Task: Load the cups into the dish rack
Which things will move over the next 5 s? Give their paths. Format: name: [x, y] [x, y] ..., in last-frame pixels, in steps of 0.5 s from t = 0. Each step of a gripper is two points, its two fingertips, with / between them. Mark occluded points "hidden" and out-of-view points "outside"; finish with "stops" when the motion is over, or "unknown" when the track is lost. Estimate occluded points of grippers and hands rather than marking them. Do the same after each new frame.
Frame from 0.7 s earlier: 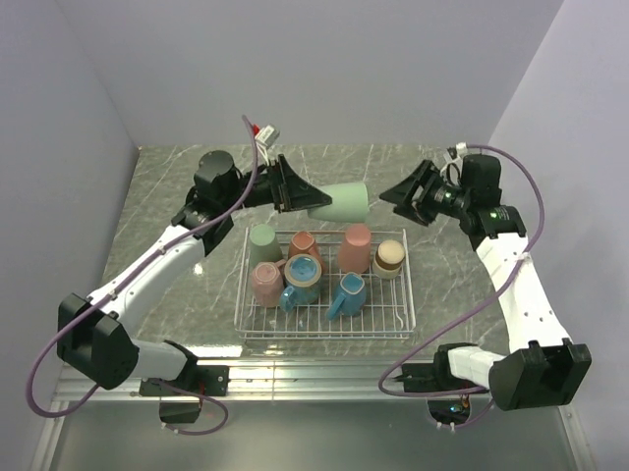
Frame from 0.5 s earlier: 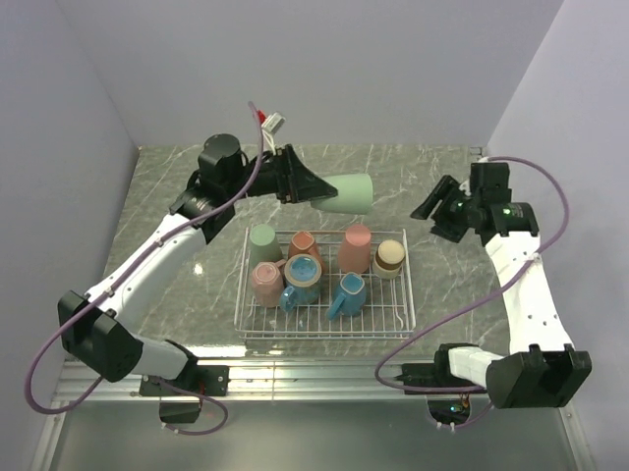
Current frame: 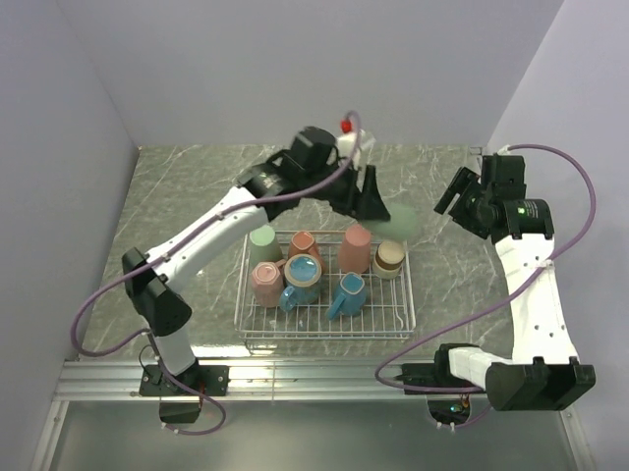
light green cup: [392, 222] [391, 267] [385, 288] [381, 297] [379, 300] stops
robot's left gripper: [371, 210]/[388, 216] [379, 262]/[398, 275] [373, 278]/[389, 296] [371, 283]/[387, 303] [370, 287]/[384, 308] [374, 288]/[388, 309] [374, 280]/[398, 309] [345, 215]/[381, 234] [204, 186]/[243, 177] [161, 222]/[196, 207] [161, 236]/[191, 220]
robot's right gripper: [438, 208]/[464, 224] [440, 206]/[466, 222] [435, 210]/[458, 226] [429, 216]/[451, 232] [428, 220]/[450, 235] [429, 222]/[452, 238] [429, 223]/[452, 238] [431, 222]/[455, 236] [420, 215]/[443, 227] [416, 215]/[440, 225] [396, 223]/[421, 228]

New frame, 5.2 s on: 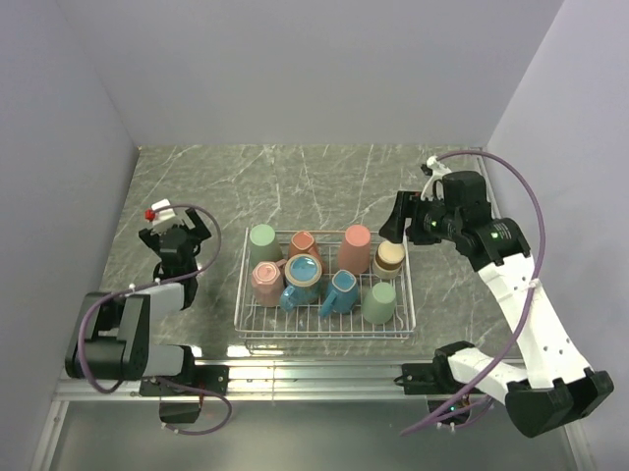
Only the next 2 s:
robot's left gripper: [164, 231]/[194, 217] [176, 229]/[207, 222] stops
robot's right gripper: [381, 231]/[405, 231] [378, 241]/[401, 240] [388, 270]/[408, 269] [394, 297]/[414, 297] [395, 301]/[414, 302]

